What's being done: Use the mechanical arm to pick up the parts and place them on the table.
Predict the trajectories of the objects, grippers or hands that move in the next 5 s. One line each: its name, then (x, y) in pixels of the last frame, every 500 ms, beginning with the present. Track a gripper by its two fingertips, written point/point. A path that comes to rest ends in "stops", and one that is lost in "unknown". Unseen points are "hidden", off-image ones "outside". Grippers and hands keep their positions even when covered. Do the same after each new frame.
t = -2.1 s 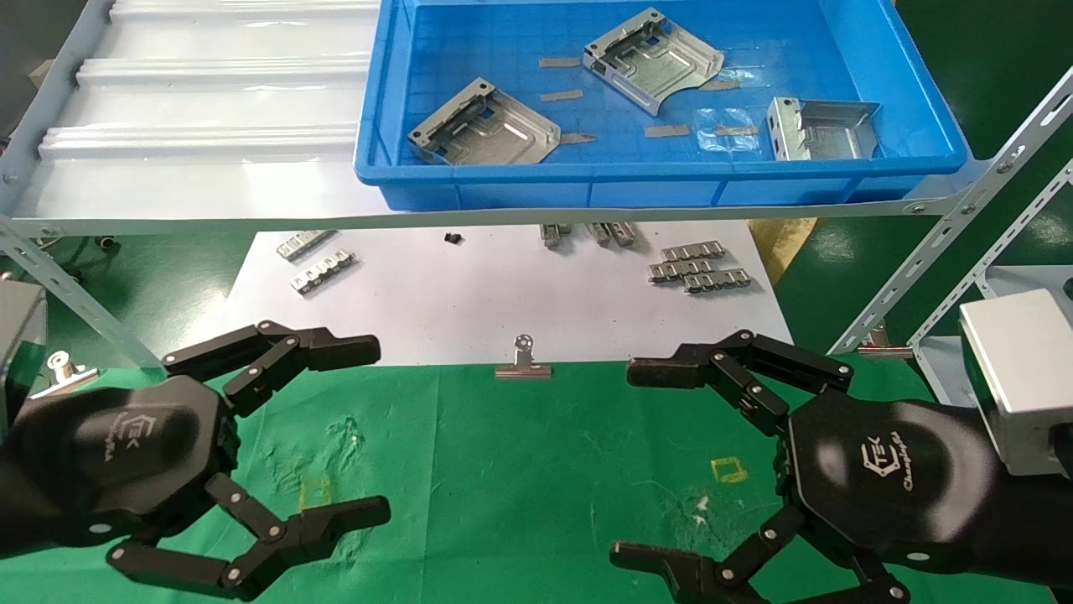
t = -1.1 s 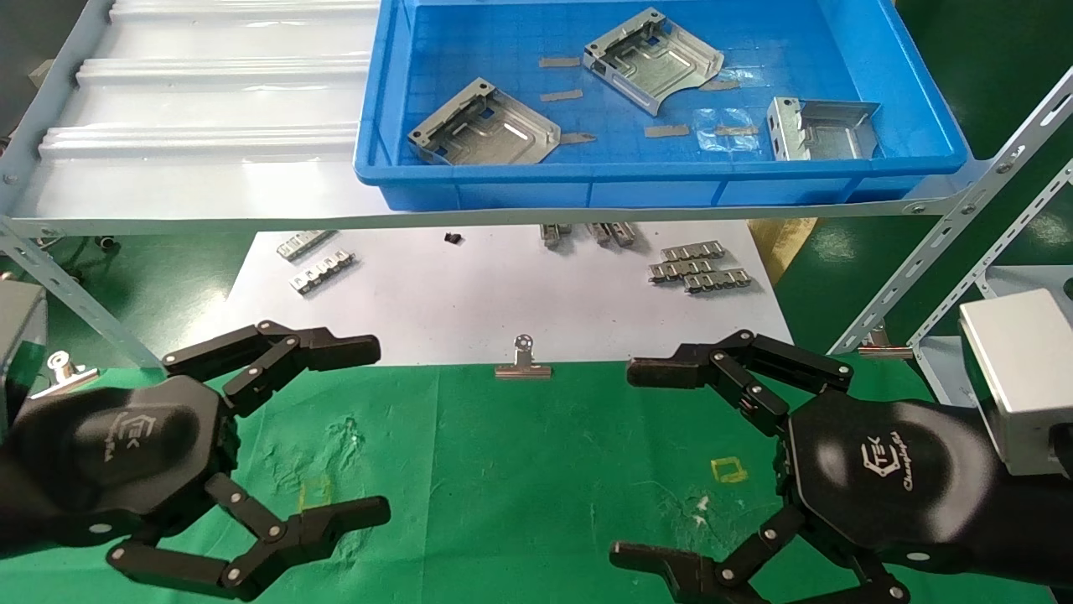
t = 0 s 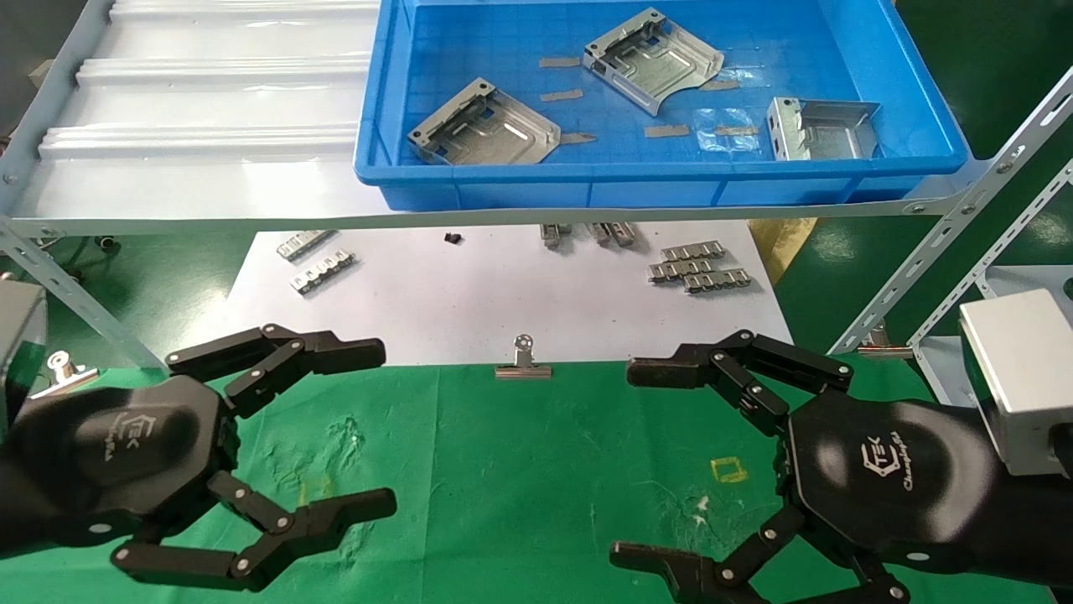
left gripper: (382, 354)/(394, 500) (386, 356)/(396, 497) (381, 352)/(391, 503) (377, 351)/(387, 508) (378, 351)/(388, 508) (384, 355)/(394, 498) (400, 371)/(409, 470) (411, 397)/(415, 435) (411, 408)/(412, 421) stops
right gripper: (629, 372)/(612, 554) (629, 372)/(612, 554) (629, 372)/(612, 554) (629, 372)/(612, 554) (629, 372)/(612, 554) (629, 372)/(612, 554) (639, 322)/(616, 492) (660, 98)/(614, 210) (574, 8)/(547, 65) (588, 50)/(580, 62) (588, 60)/(580, 70)

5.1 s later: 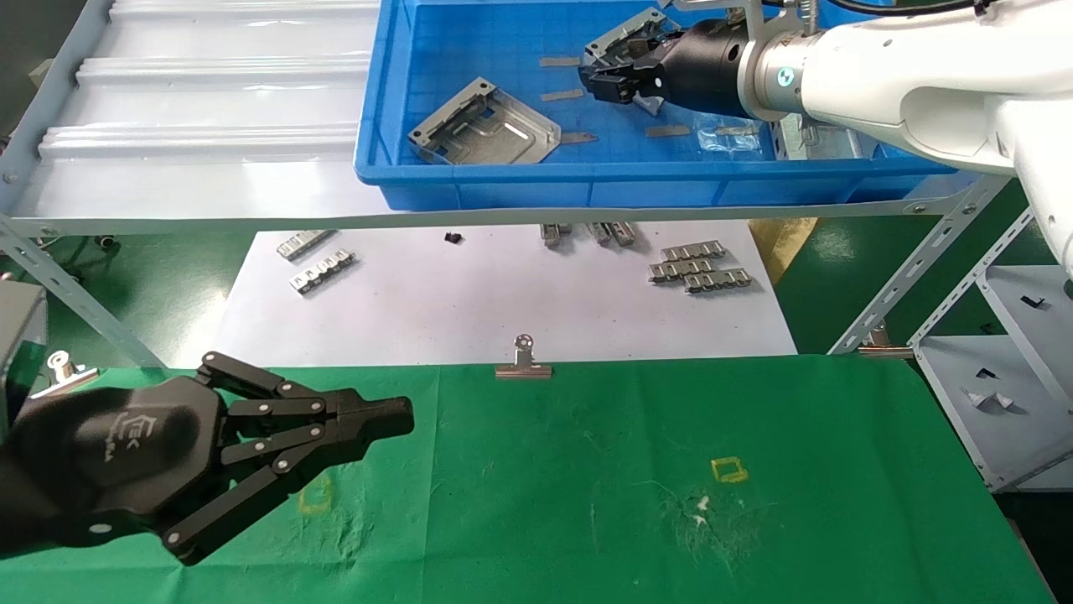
silver stamped metal bracket: (654, 60) (654, 60) (646, 46) (595, 0) (658, 160) (710, 321) (737, 450) (728, 452) (723, 450) (727, 454) (731, 458)
left gripper: (411, 408)/(412, 421) (411, 408)/(412, 421) (410, 404)/(413, 426) (409, 389)/(416, 445) (393, 367)/(402, 479) (382, 352)/(392, 502) stops
right gripper: (588, 62)/(580, 72) (593, 62)/(587, 70) (591, 48)/(585, 57) (558, 3)/(552, 13) (623, 204)/(619, 215) (686, 386)/(682, 396) (731, 509)/(727, 516) (719, 503)/(716, 512) (705, 487)/(702, 503) (681, 450)/(680, 494) (658, 412)/(659, 485)

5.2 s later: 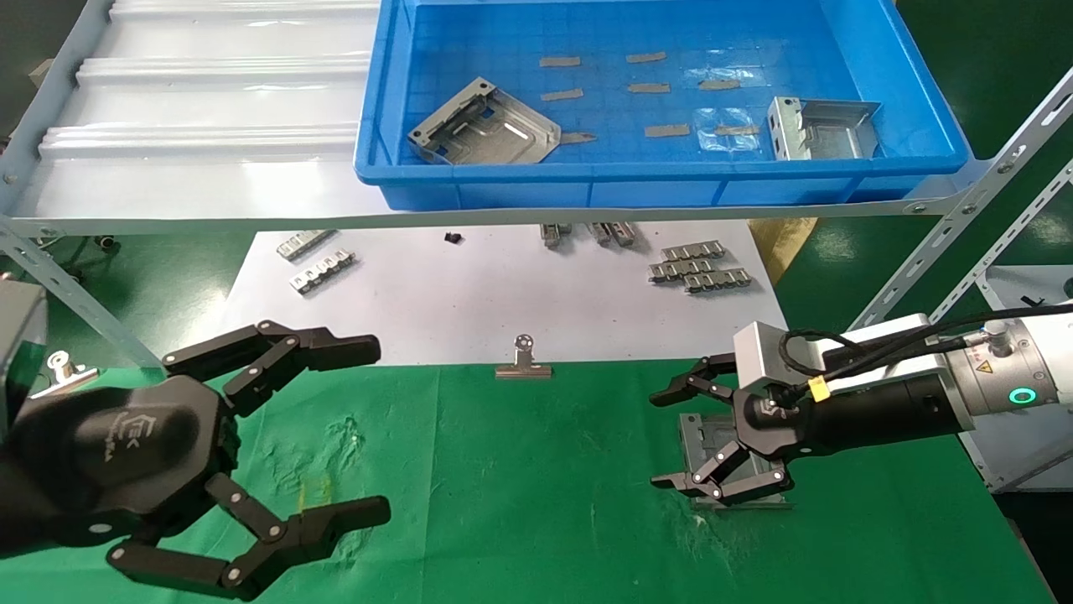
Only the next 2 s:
right gripper: (650, 399)/(652, 482) (631, 369)/(623, 469) (609, 377)/(596, 489) (601, 375)/(585, 505) (615, 373)/(598, 532)

